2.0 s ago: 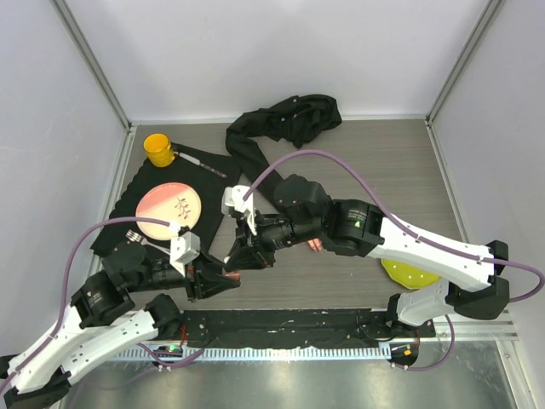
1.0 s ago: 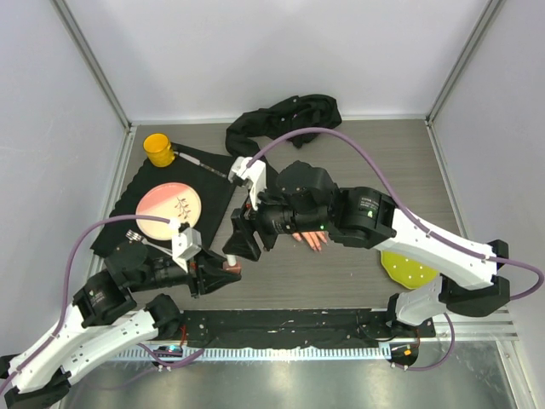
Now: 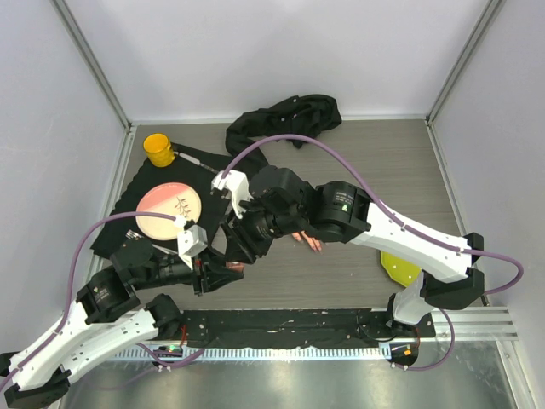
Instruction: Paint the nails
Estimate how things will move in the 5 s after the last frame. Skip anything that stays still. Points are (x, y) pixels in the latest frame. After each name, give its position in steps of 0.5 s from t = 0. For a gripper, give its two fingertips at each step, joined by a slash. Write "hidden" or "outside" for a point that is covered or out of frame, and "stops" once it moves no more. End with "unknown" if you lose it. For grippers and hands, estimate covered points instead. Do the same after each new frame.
white nail polish brush cap: (236, 259) (236, 259) (237, 259) (238, 256) (238, 254) (238, 253) (238, 252) (240, 249) (243, 246) (253, 241) (260, 237)
robot's right gripper: (227, 258)/(233, 247) (229, 260)/(235, 249) (232, 255)/(234, 252) (235, 249)/(237, 246) (236, 247)/(238, 243) (236, 245)/(238, 241) (236, 244)/(238, 240) (239, 241)/(241, 237) (241, 239)/(243, 235) (256, 234)/(259, 231) (259, 229)/(262, 226)

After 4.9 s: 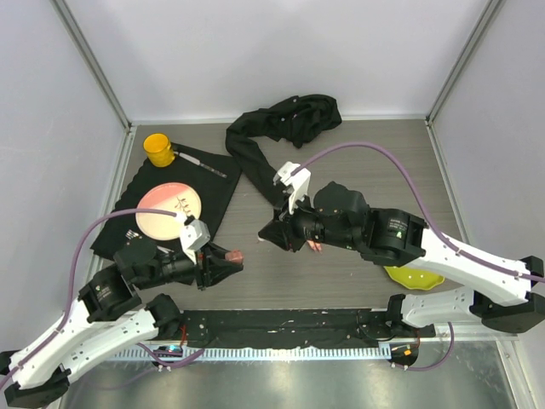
pink nail polish bottle: (234, 257) (234, 257) (234, 257) (233, 258) (232, 258) (232, 258) (232, 258) (231, 258) (222, 243) (222, 224) (222, 219)
white nail polish brush cap: (262, 237) (251, 239) (242, 241) (240, 242) (238, 244) (237, 246) (241, 246) (257, 236) hidden hidden hidden
robot's left gripper: (240, 258)/(243, 265) (241, 258)/(244, 266) (240, 259)/(243, 266) (239, 259)/(242, 267) (238, 259)/(241, 267) (238, 259)/(241, 267) (238, 259)/(241, 267) (238, 259)/(241, 267) (228, 244)/(233, 250) (227, 219)/(232, 224) (226, 220)/(232, 225)
robot's right gripper: (262, 231)/(264, 228) (246, 231)/(248, 227) (241, 234)/(243, 231) (239, 236)/(241, 233) (238, 237)/(240, 234) (235, 240)/(237, 237) (238, 240)/(240, 237) (252, 232)/(254, 229) (308, 231)/(312, 229) (298, 230)/(301, 228) (295, 233)/(298, 232)

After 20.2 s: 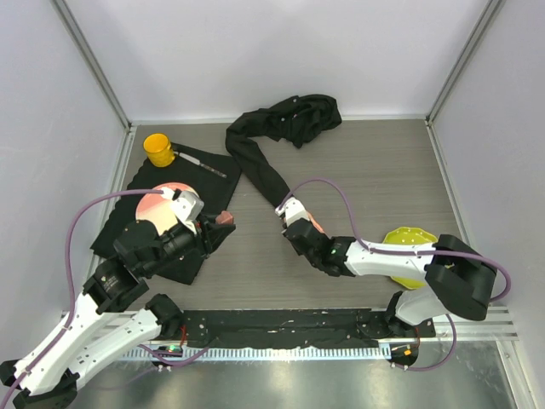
pink nail polish bottle: (225, 218) (225, 218) (225, 218) (225, 218) (225, 218) (228, 222) (235, 240) (233, 247) stops
white nail polish brush cap: hidden hidden hidden hidden hidden hidden (263, 210) (240, 238) (238, 234) stops
robot's left gripper: (229, 219)/(234, 224) (229, 219)/(234, 224) (229, 219)/(234, 224) (229, 219)/(234, 224) (229, 219)/(234, 224) (233, 223)/(238, 229) (241, 241)/(245, 248) (239, 247)/(242, 254) stops
robot's right gripper: (297, 234)/(300, 232) (296, 233)/(299, 231) (298, 236)/(301, 234) (296, 233)/(299, 232) (297, 235)/(300, 233) (293, 218)/(296, 216) (265, 201)/(268, 199) (238, 235)/(240, 231) (237, 227)/(240, 223) (237, 227)/(240, 224) (236, 231)/(238, 228)

